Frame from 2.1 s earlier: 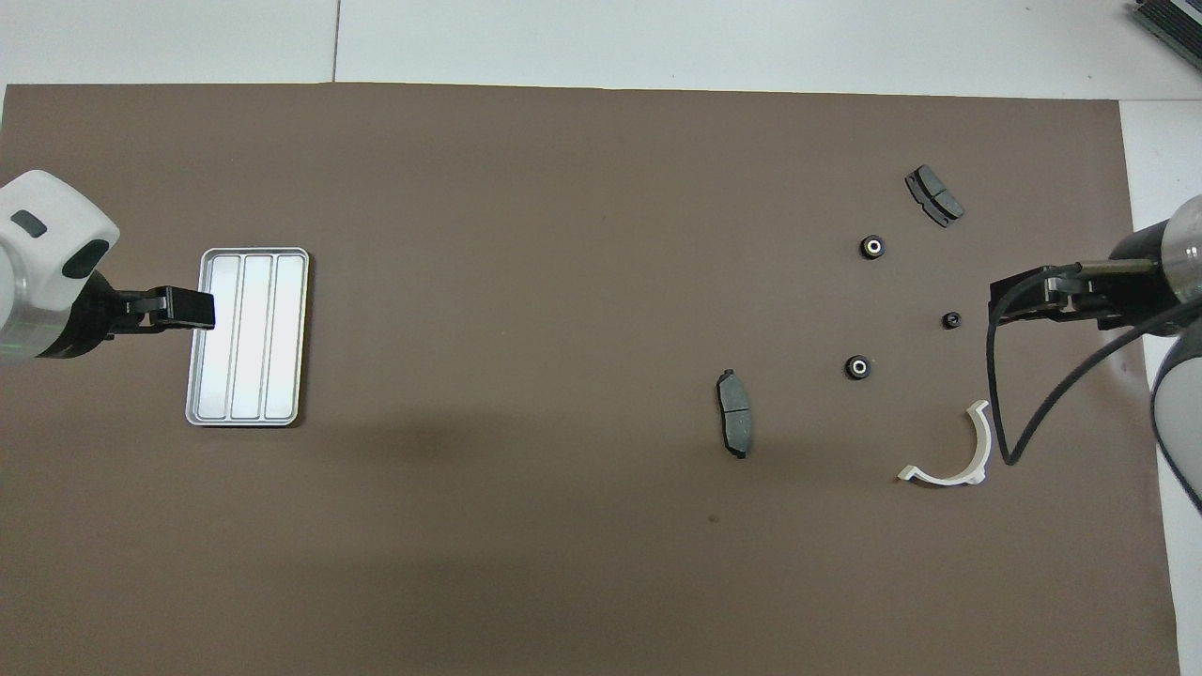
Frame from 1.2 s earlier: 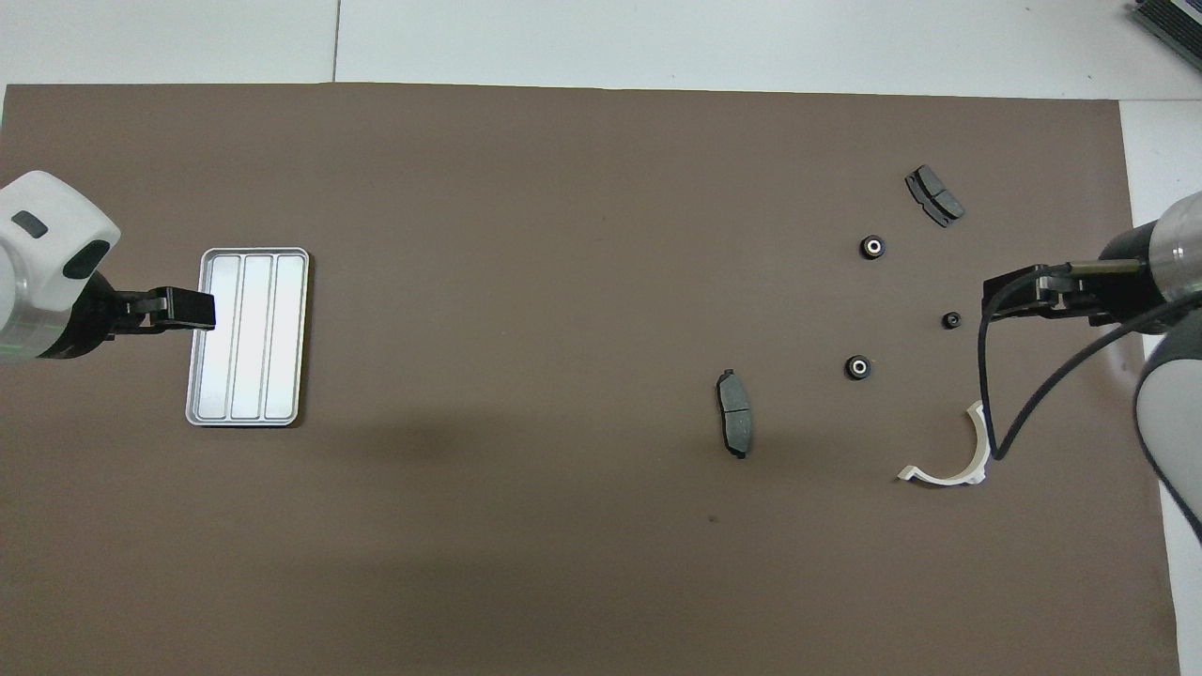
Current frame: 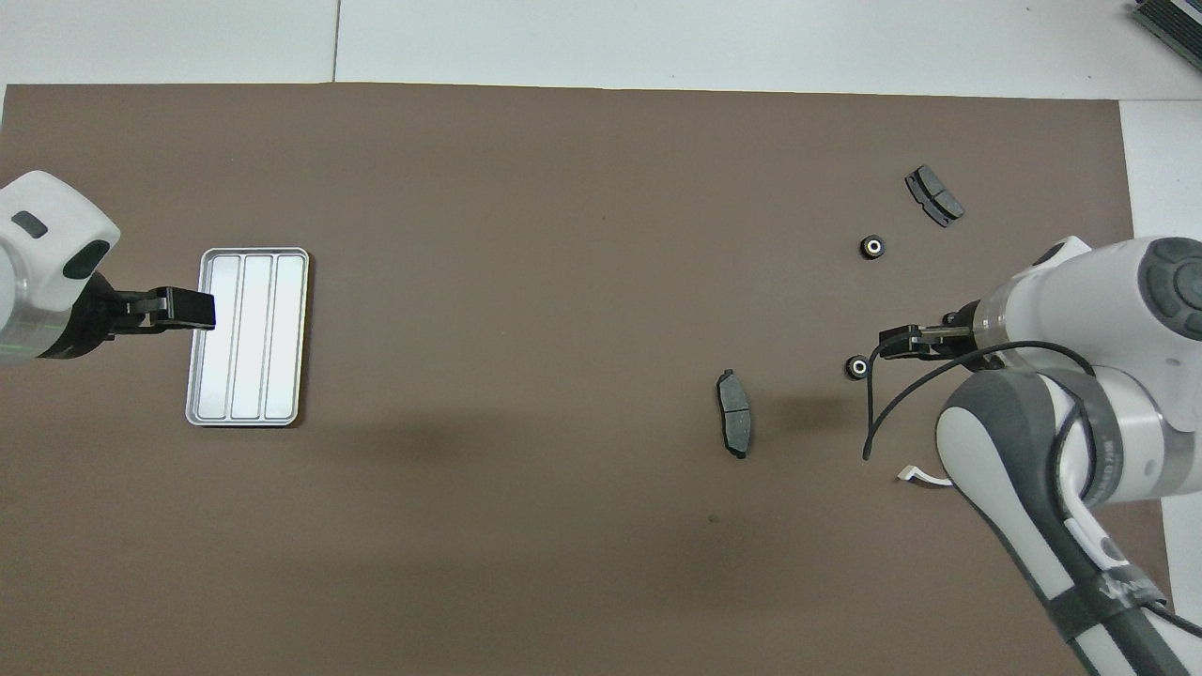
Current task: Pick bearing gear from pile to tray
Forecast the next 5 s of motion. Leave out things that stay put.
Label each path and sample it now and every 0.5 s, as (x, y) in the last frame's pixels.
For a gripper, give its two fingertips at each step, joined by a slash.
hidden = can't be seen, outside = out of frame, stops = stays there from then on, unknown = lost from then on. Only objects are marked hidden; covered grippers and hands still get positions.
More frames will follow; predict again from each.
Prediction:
robot's right gripper: (956, 353)/(882, 352) (919, 356)/(853, 355) (895, 367)/(833, 366) (882, 367)/(831, 365) (874, 368)/(833, 367) (860, 357)/(837, 356) (782, 333)/(758, 330) (665, 324)/(641, 317) (572, 342)/(549, 334) (555, 352)/(531, 344) (589, 347)/(527, 329)

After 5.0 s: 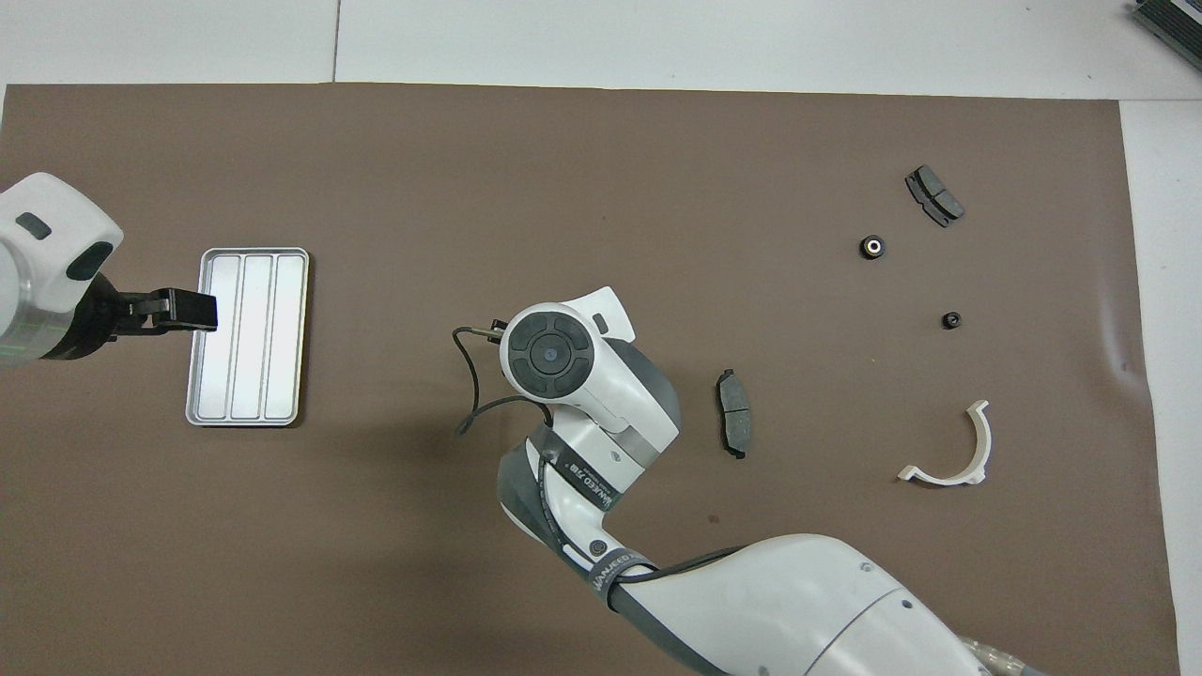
robot's left gripper: (208, 313)/(113, 323) (314, 307)/(227, 314) (455, 285)/(380, 301) (537, 278)/(470, 294) (568, 286)/(505, 301) (572, 313)/(518, 323) (567, 331)/(525, 338) (562, 335)/(529, 340) (562, 345)/(534, 349) (560, 346)/(535, 350) (550, 339)/(526, 343)
robot's right gripper: (593, 344)/(531, 325) (694, 282)/(629, 267) (803, 245)/(736, 241) (885, 239)/(821, 240) (900, 246)/(838, 248) (900, 250)/(852, 252) (882, 245)/(860, 246) (863, 229)/(839, 232) (795, 242)/(771, 243) (738, 264)/(713, 262) (708, 278)/(682, 275)

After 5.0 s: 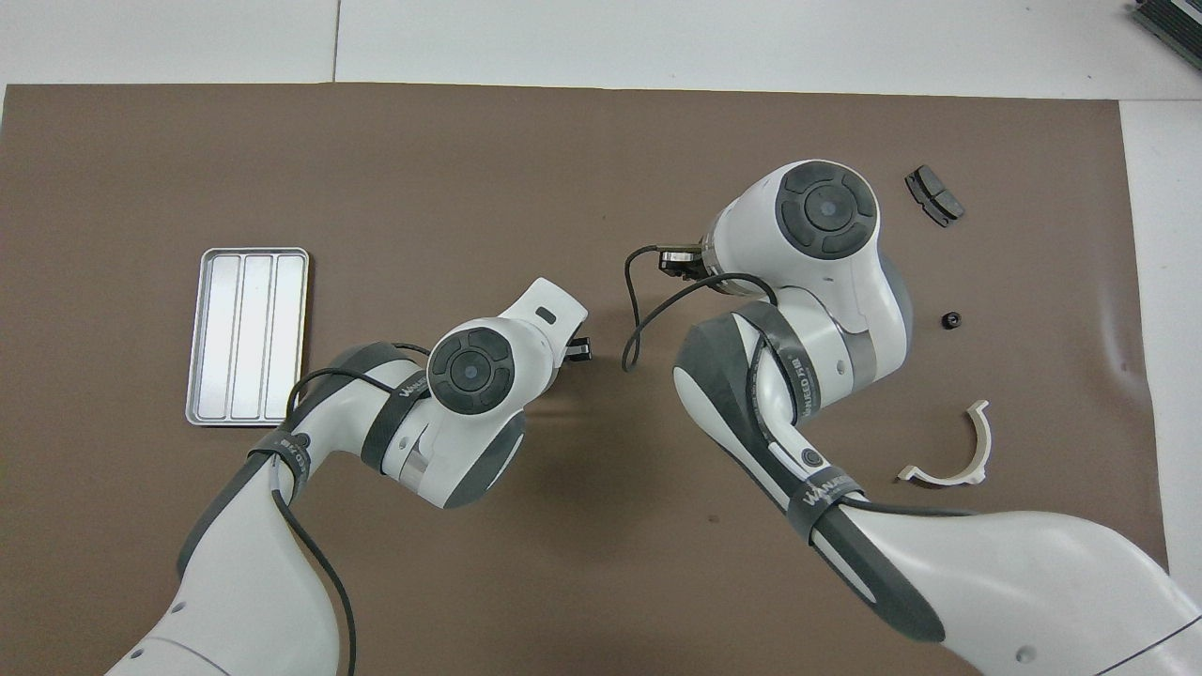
black bearing gear with silver centre: hidden hidden (342, 254) (272, 272) (225, 309) (223, 310) (223, 310) hidden (223, 310) stops
robot's left gripper: (546, 335)/(522, 340) (403, 257)/(378, 265) (258, 268)/(232, 272) (220, 299)/(194, 300) (231, 305)/(195, 307) (256, 268)/(206, 272) (434, 276)/(387, 288) (540, 292)/(495, 302) (570, 315)/(531, 320) (577, 337)/(539, 340) (579, 344)/(544, 346)
robot's right gripper: (708, 278)/(682, 275) (669, 297)/(643, 293) (595, 338)/(571, 333) (568, 357)/(543, 351) (619, 328)/(556, 312) (747, 282)/(679, 272) (853, 284)/(783, 284) (944, 285)/(875, 286) (983, 301)/(917, 304) (969, 312)/(921, 313) (946, 308)/(930, 308)

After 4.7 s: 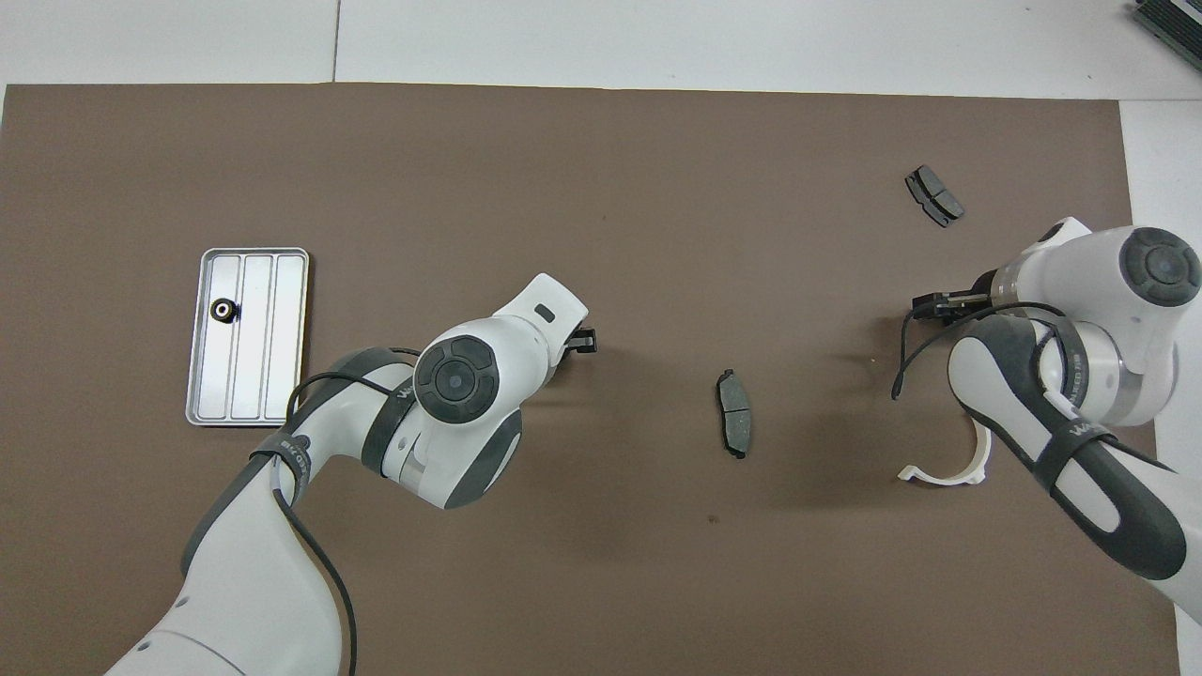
black bearing gear with silver centre: hidden hidden hidden hidden hidden (325, 277) (239, 337) (240, 368) (240, 368) hidden hidden
robot's left gripper: (578, 340)/(541, 343) (578, 346)/(544, 347) (574, 353)/(545, 354) (570, 355)/(547, 355) (482, 276)/(459, 281) (303, 267)/(278, 272) (239, 336)/(215, 335) (233, 361)/(196, 359) (302, 314)/(234, 313) (509, 305)/(446, 308) (566, 313)/(514, 313)
robot's right gripper: (957, 312)/(929, 313) (937, 300)/(921, 300) (820, 294)/(804, 293) (778, 295)/(762, 292) (691, 315)/(675, 310) (604, 346)/(589, 340) (586, 355)/(560, 346) (670, 308)/(606, 285) (833, 258)/(754, 244) (928, 261)/(837, 255) (999, 260)/(901, 259)

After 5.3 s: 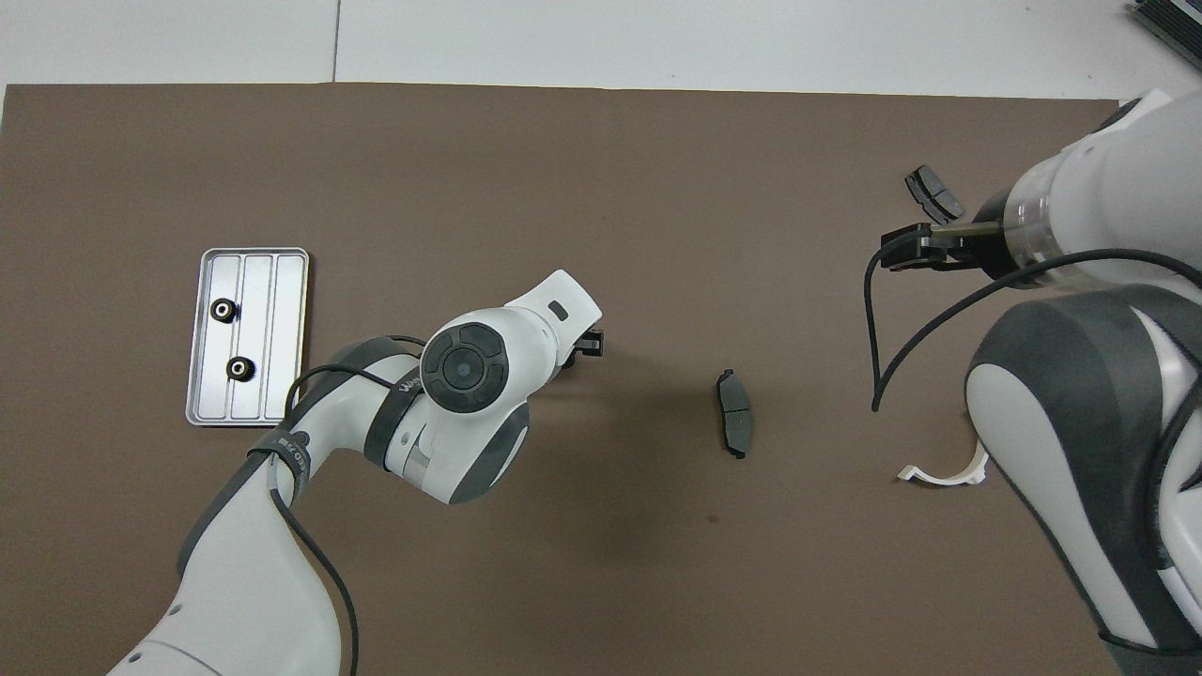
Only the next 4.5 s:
small black bearing gear: (567, 359) hidden hidden hidden hidden hidden hidden hidden (255, 344) (255, 344)
robot's left gripper: (581, 329)/(534, 327) (592, 356)/(550, 352) (585, 361)/(554, 358) (580, 363)/(562, 361) (535, 321)/(518, 321) (354, 271)/(336, 276) (266, 319)/(248, 321) (282, 313)/(235, 318) (274, 278)/(197, 283) (219, 299)/(127, 304)
robot's right gripper: (995, 260)/(898, 259) (1017, 271)/(917, 267) (1071, 308)/(968, 306) (1074, 309)/(973, 305) (1064, 316)/(964, 312) stops

